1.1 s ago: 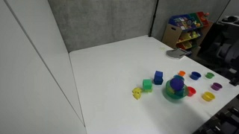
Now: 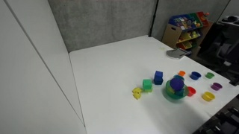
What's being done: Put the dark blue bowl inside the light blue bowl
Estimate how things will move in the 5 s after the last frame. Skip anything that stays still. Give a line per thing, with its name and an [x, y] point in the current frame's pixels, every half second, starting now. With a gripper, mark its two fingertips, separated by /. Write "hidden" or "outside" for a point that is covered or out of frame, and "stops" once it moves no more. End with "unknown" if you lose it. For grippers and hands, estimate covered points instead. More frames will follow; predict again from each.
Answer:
gripper: [235, 70]/[223, 72] [226, 62]/[213, 62] [223, 58]/[209, 56] [225, 58]/[211, 56] [223, 58]/[209, 56] [223, 58]/[209, 56] [221, 60]/[207, 58] [220, 65]/[207, 63] [218, 69]/[205, 67] [212, 71]/[200, 69] [208, 74]/[197, 73]

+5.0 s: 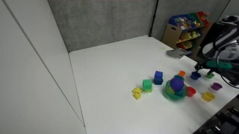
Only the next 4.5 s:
dark blue bowl: [195, 76] [195, 76] [195, 75] [193, 72] [188, 72] [182, 73] [178, 76] [177, 77] stops
gripper: [208, 74]/[197, 73] [206, 77]/[197, 76] [201, 77]/[199, 77] [198, 73]/[197, 73] [193, 73]/[192, 72] [186, 75]/[185, 75] [184, 77]/[182, 77] [187, 76]/[179, 75] [189, 68]/[179, 67] [197, 61]/[186, 61]

